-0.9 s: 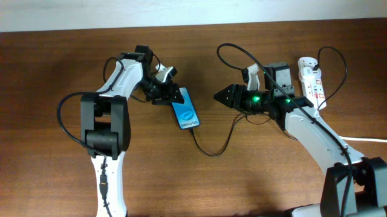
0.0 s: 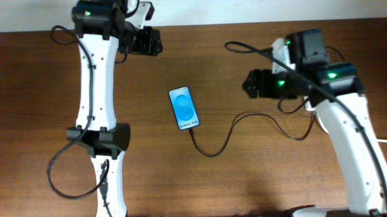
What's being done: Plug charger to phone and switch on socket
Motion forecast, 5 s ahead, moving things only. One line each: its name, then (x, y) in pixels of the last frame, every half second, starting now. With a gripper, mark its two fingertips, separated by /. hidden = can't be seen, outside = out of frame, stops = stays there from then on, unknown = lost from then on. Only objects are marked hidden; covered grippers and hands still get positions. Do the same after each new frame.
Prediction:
robot's left gripper: (144, 48)/(162, 49) (122, 31)/(157, 36) (119, 31)/(155, 36) stops
robot's right gripper: (244, 86)/(268, 87) outside (364, 72)/(379, 92) (325, 76)/(345, 90) (326, 75)/(346, 89) (324, 76)/(346, 89) (322, 78)/(344, 91) (348, 78)/(369, 97) (344, 52)/(380, 63) (283, 93)/(317, 90) (273, 92)/(313, 76)

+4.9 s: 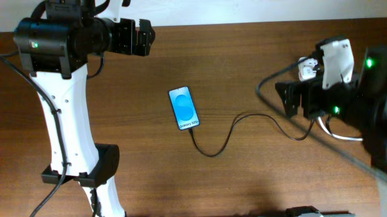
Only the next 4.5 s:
robot's left gripper: (119, 31)/(155, 36) (119, 31)/(154, 36) (119, 31)/(154, 36) (119, 31)/(154, 36) (114, 32)/(150, 36) (109, 61)/(144, 65) (109, 114)/(142, 117) (105, 133)/(137, 137) (96, 137)/(130, 138) (96, 137)/(130, 138)
robot's right gripper: (272, 89)/(311, 76) (266, 124)/(301, 112) (270, 131)/(303, 124) stops

